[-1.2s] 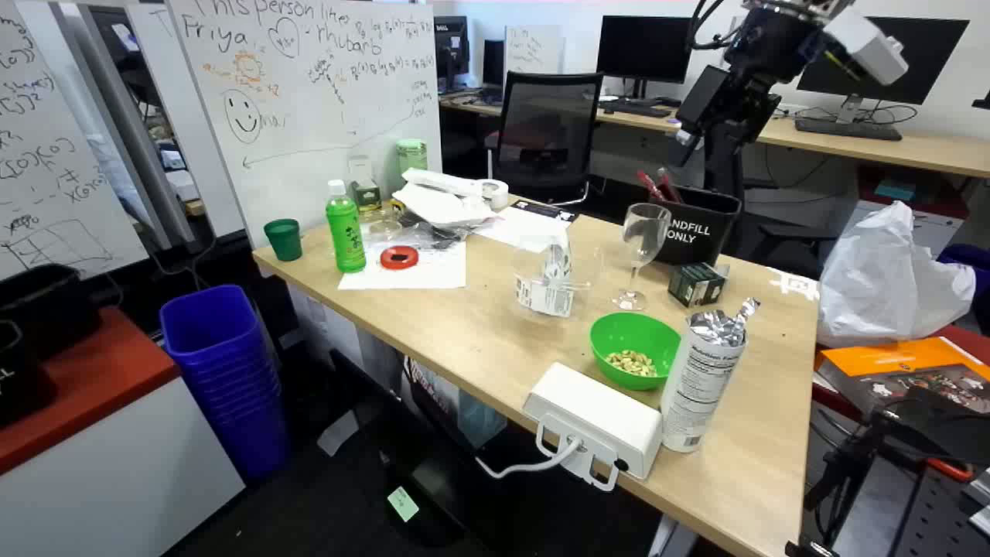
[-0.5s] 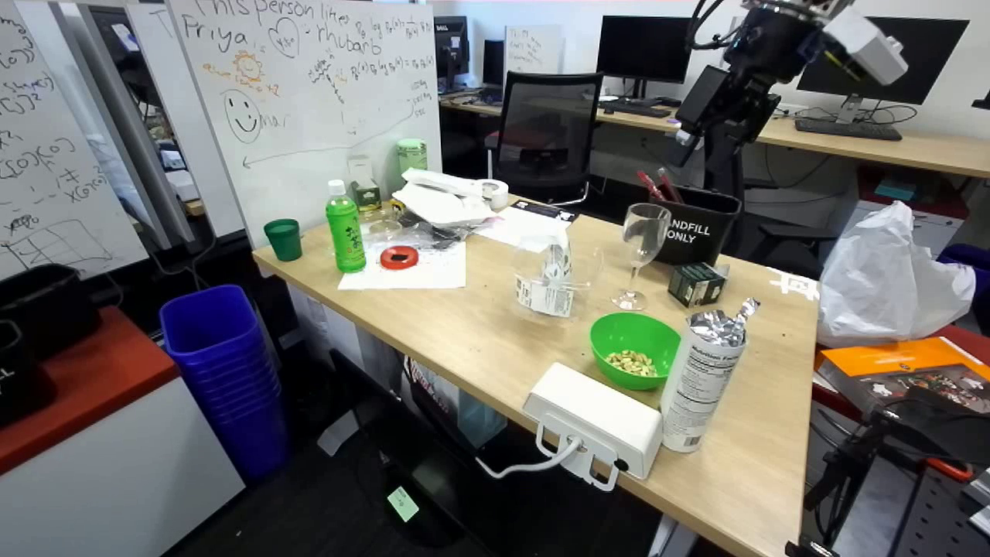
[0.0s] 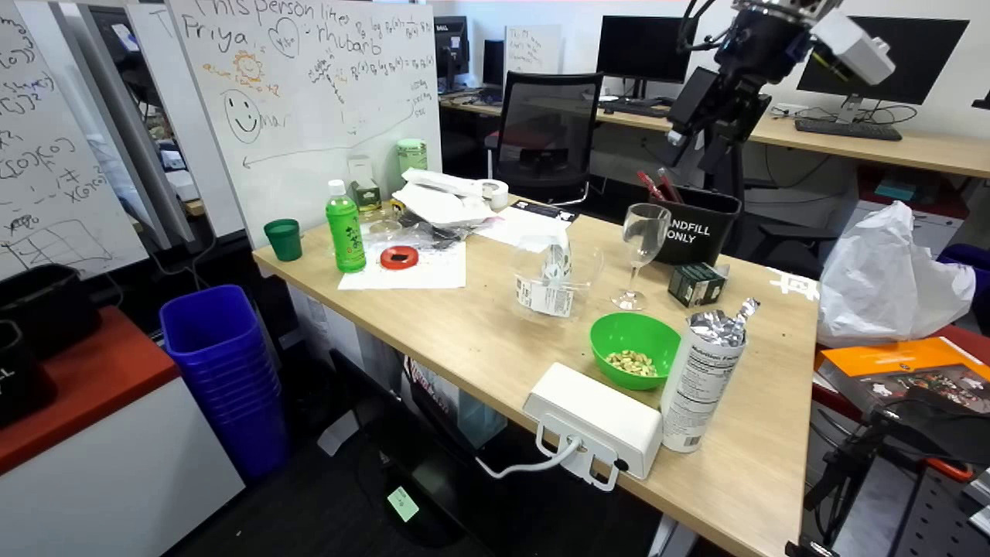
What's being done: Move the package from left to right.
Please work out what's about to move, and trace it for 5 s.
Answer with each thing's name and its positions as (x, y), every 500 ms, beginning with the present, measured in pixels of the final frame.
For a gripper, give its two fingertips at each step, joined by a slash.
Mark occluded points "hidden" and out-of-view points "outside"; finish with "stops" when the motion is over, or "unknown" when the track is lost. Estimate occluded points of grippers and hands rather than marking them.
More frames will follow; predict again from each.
white plastic mailer package: (557, 266) (557, 266) (557, 266) (557, 266) (557, 266) (557, 266) (559, 263) (560, 260) (559, 252) (568, 208) (630, 178)
black two-finger gripper: (670, 161)/(707, 169) (609, 160)/(656, 168) (566, 176)/(615, 185) (551, 214)/(599, 220) (548, 224)/(596, 229) (545, 233)/(594, 238) (551, 246)/(586, 250) (560, 244)/(571, 246) (567, 233)/(573, 235) (585, 172)/(592, 173) (659, 134)/(665, 136)

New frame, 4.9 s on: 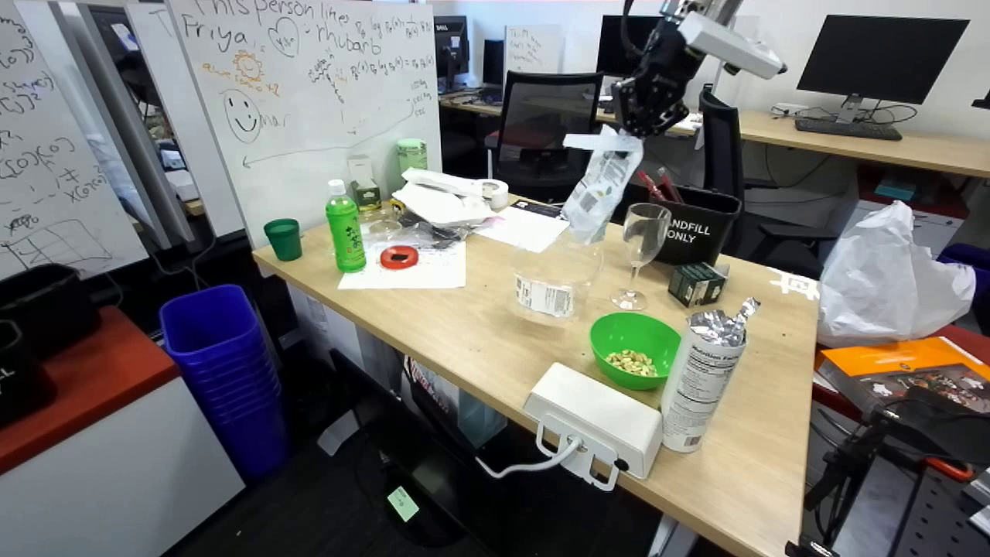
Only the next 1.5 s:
white plastic mailer package: (600, 181) (708, 176) (767, 246) (756, 287)
black two-finger gripper: (628, 139)/(634, 141) (738, 126)/(745, 127) (792, 197)/(798, 200) (774, 247)/(780, 250)

